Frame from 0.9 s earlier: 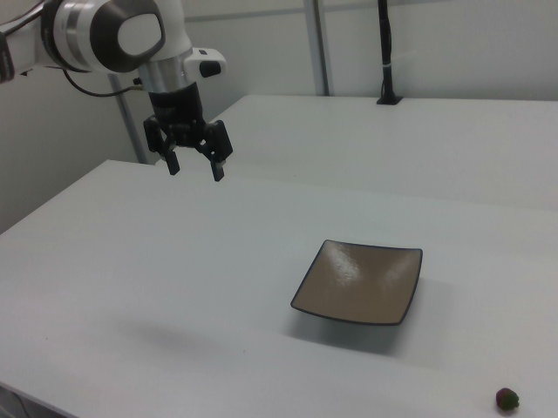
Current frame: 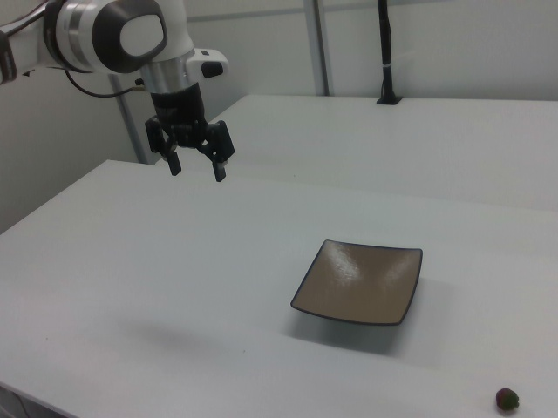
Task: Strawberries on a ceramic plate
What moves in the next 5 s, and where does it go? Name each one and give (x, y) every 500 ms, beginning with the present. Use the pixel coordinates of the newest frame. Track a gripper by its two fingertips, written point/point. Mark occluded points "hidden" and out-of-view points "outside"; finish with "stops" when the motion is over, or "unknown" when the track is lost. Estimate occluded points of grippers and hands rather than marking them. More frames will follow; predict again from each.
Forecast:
strawberry: (507, 400) (507, 400) (507, 400) (507, 400) (507, 400) (507, 400) (507, 400) (505, 400) (495, 399) (492, 391) (455, 338)
gripper: (221, 179)/(180, 174) (249, 177)/(199, 182) (292, 193)/(239, 202) (355, 233)/(299, 240) (415, 279)/(359, 284) (460, 318)/(403, 323) (509, 368)/(449, 372) (525, 393)/(464, 397) (514, 401)/(476, 405) (510, 400)/(489, 403) (469, 347)/(448, 350)

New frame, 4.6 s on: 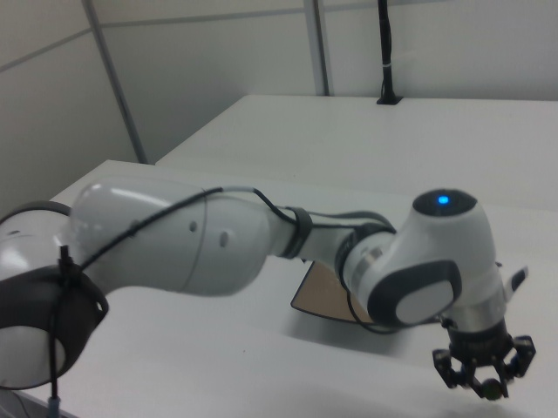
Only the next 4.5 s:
strawberry: (492, 389) (445, 323) (397, 258) (377, 260) (358, 265) (356, 279) (356, 286) stops
gripper: (505, 394)/(484, 397) (457, 330)/(436, 333) (410, 264)/(391, 265) (369, 250)/(353, 249) (366, 269)/(350, 267) (368, 286)/(353, 284) (380, 271)/(337, 267) (327, 201)/(282, 196) (250, 172)/(207, 165) (209, 171)/(170, 164)

